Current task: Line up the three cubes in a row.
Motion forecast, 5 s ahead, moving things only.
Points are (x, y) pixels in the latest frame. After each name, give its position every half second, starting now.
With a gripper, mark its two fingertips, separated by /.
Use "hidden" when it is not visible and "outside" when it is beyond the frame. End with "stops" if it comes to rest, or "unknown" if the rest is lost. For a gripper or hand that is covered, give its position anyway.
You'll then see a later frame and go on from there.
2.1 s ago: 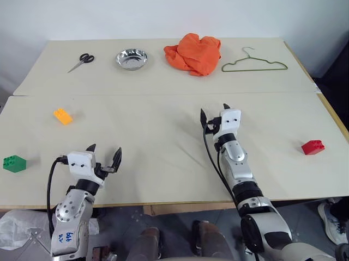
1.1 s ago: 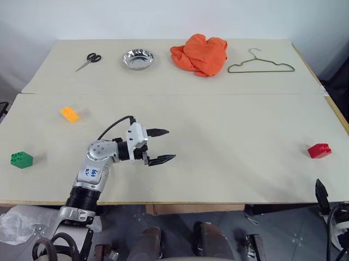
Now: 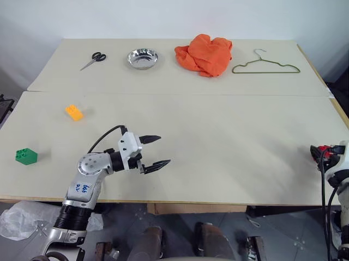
red toy block: (324, 153) (217, 132) (157, 141) (149, 144) (148, 144) (149, 144) (148, 144) (144, 145) (136, 146) (170, 150) (204, 153)
green toy block: (26, 157) (20, 161) (20, 160) (20, 160) (19, 161) (20, 161) (18, 162) (14, 165) stops
yellow toy block: (74, 113) (67, 115) (68, 114) (68, 114) (67, 115) (68, 114) (66, 115) (63, 117) stops
left gripper: (161, 137)/(171, 160) (148, 139)/(159, 161) (134, 152)/(147, 173) (125, 150)/(141, 168) (116, 140)/(127, 150) (119, 137)/(123, 141) (115, 139)/(129, 153) (118, 158)/(128, 174) (117, 157)/(127, 173) (122, 157)/(132, 173) (127, 157)/(136, 174)
right gripper: (311, 146)/(330, 146) (207, 140)/(211, 127) (174, 162)/(174, 140) (177, 149)/(179, 128) (179, 147)/(182, 136) (175, 150)/(178, 140) (148, 158)/(155, 136) (142, 157)/(150, 138) (139, 154)/(142, 143) (172, 157)/(175, 146) (208, 159)/(211, 145)

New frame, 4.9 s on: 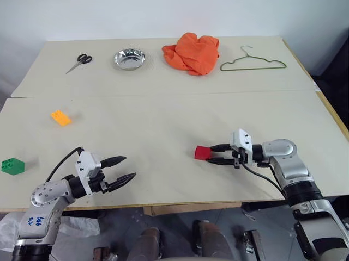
red toy block: (203, 153) (208, 153) (208, 153) (205, 153) (198, 151) (194, 151) (193, 150) (194, 151) (195, 152) stops
green toy block: (13, 166) (21, 160) stops
yellow toy block: (61, 118) (69, 114) stops
left gripper: (127, 157)/(136, 173) (128, 159)/(137, 175) (129, 155)/(138, 171) (130, 152)/(138, 169) (131, 154)/(139, 170) (132, 154)/(140, 171) (138, 158)/(145, 177) (137, 157)/(145, 176) (133, 158)/(142, 176) (121, 154)/(135, 175) (55, 165)/(82, 169)
right gripper: (205, 160)/(209, 148) (220, 154)/(221, 133) (203, 150)/(203, 147) (188, 152)/(189, 151) (159, 157)/(160, 156) (181, 144)/(184, 134) (193, 156)/(196, 136) (190, 159)/(196, 144) (191, 159)/(195, 145) (193, 164)/(190, 144) (210, 164)/(209, 135)

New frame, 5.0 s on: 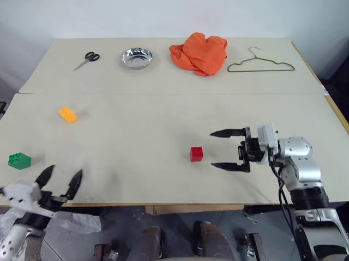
green toy block: (20, 161) (22, 159) (20, 160) (18, 160) (58, 118) (167, 150) (169, 152) (165, 154) stops
yellow toy block: (68, 114) (70, 113) (68, 114) (68, 114) (74, 111) (66, 114) (70, 113) (64, 115) (68, 113) (72, 111) (68, 112)
left gripper: (55, 165)/(82, 169) (0, 216)/(21, 212) (0, 170)/(11, 166) (2, 162)/(26, 156) (52, 114)/(73, 118) (170, 144)/(172, 157) (172, 146)/(174, 159) (139, 135)/(144, 158) (29, 174)/(57, 175) (29, 132)/(56, 123) (56, 110)/(74, 107)
right gripper: (210, 164)/(209, 135) (208, 173)/(208, 141) (201, 178)/(198, 144) (194, 185)/(191, 149) (202, 179)/(202, 146) (223, 175)/(227, 145) (225, 172)/(231, 143) (213, 175)/(217, 144) (198, 167)/(202, 136) (193, 171)/(196, 139) (184, 168)/(190, 136)

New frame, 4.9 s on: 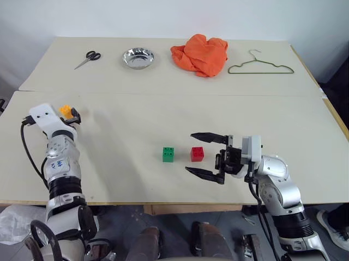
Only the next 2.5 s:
yellow toy block: (68, 113) (69, 112) (94, 102) (113, 122) (132, 143) (143, 155)
left gripper: (55, 110)/(74, 108) (61, 110)/(76, 106) (87, 97)/(97, 99) (110, 117)/(116, 124) (133, 136)/(134, 149) (147, 147)/(145, 166)
right gripper: (185, 167)/(190, 135) (182, 170)/(189, 139) (188, 167)/(196, 137) (195, 167)/(203, 138) (201, 168)/(210, 139) (204, 167)/(214, 139)

